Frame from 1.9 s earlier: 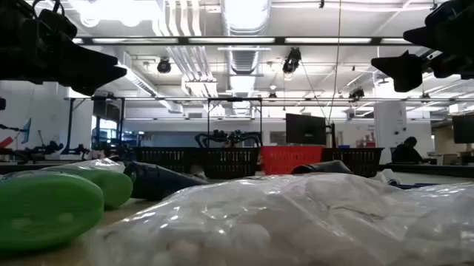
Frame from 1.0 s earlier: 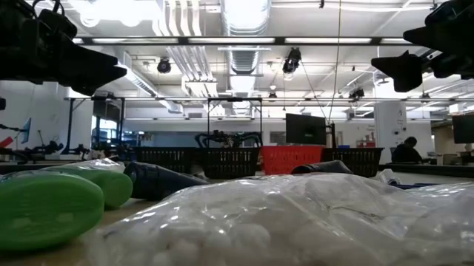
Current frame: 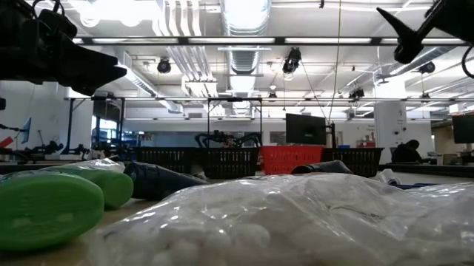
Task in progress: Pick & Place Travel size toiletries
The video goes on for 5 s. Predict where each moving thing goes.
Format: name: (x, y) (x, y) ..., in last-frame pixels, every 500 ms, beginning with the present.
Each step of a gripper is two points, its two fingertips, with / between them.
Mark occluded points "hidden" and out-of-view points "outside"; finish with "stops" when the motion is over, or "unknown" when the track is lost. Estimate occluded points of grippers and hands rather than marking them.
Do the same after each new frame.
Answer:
robot's right gripper: outside/(376, 8) (376, 6)/(366, 59) (365, 6)/(360, 59) (456, 48)/(438, 99) outside outside outside outside outside outside outside

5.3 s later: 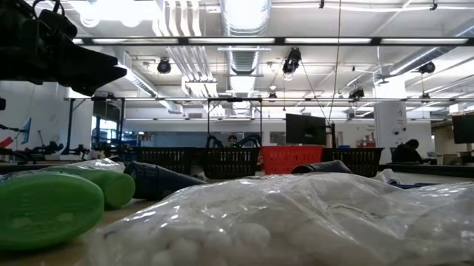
green bottle: hidden hidden hidden hidden (401, 52) (349, 89) (338, 130) hidden hidden hidden hidden
robot's right gripper: outside outside outside outside (352, 57)/(368, 71) (314, 88)/(327, 93) (335, 138)/(347, 139) (333, 158)/(350, 160) (317, 139)/(341, 145) (328, 114)/(338, 130) (359, 106)/(366, 126)

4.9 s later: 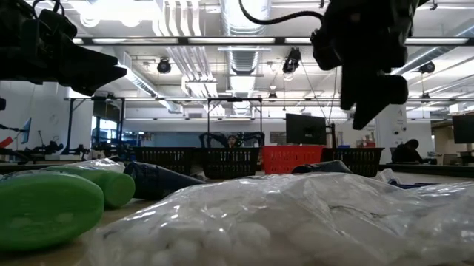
robot's right gripper: (350, 108)/(360, 127) (400, 125)/(408, 136) outside outside outside outside outside outside outside outside/(473, 202) outside/(473, 203)

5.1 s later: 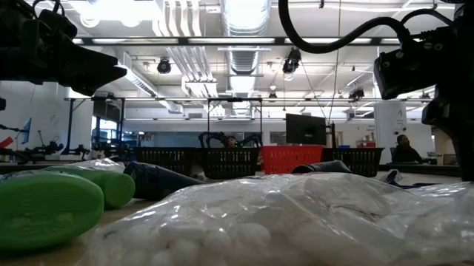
blue disposable razor: hidden hidden hidden (463, 168) (327, 95) (293, 123) hidden hidden hidden hidden hidden
robot's right gripper: outside/(473, 203) outside outside outside (317, 97)/(319, 99) (281, 136)/(283, 137) (284, 156)/(289, 158) (272, 126)/(288, 135) (427, 134)/(422, 137) outside/(463, 167) (471, 186)/(456, 186)

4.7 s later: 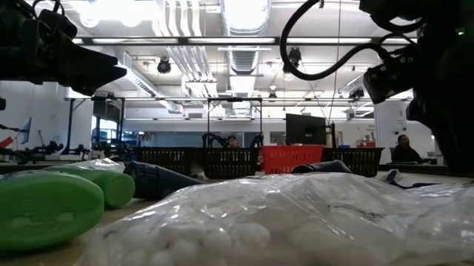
blue disposable razor: (410, 183) (411, 183) (412, 183) (423, 183) (428, 183) (428, 183) (421, 184) (386, 170) (306, 118) (306, 134) (305, 140)
robot's right gripper: outside/(462, 174) (473, 193)/(459, 192) outside/(465, 195) outside/(460, 189) outside/(446, 177) outside/(435, 197) (464, 207)/(449, 204) (426, 173)/(425, 173) (293, 120)/(295, 121) (291, 157)/(296, 159) (284, 121)/(297, 132)

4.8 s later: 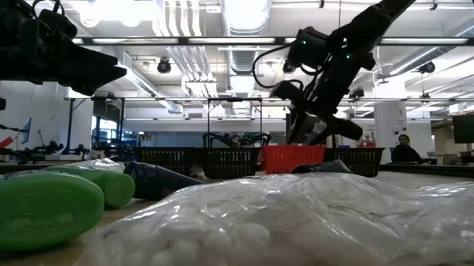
blue disposable razor: hidden hidden hidden hidden hidden hidden (355, 109) (303, 130) hidden hidden hidden
robot's left gripper: (125, 78)/(116, 70) (125, 78)/(116, 70) (125, 78)/(116, 70) (125, 78)/(116, 70) (125, 78)/(116, 70) (125, 78)/(116, 70) (125, 78)/(116, 70) (125, 78)/(116, 70) (125, 78)/(116, 70) (127, 75)/(121, 79) (126, 53)/(118, 34)
robot's right gripper: (287, 144)/(299, 151) (380, 107)/(381, 121) outside outside outside outside (312, 99)/(313, 100) (285, 134)/(290, 137) (270, 117)/(283, 125) (279, 100)/(289, 113) (309, 102)/(316, 116)

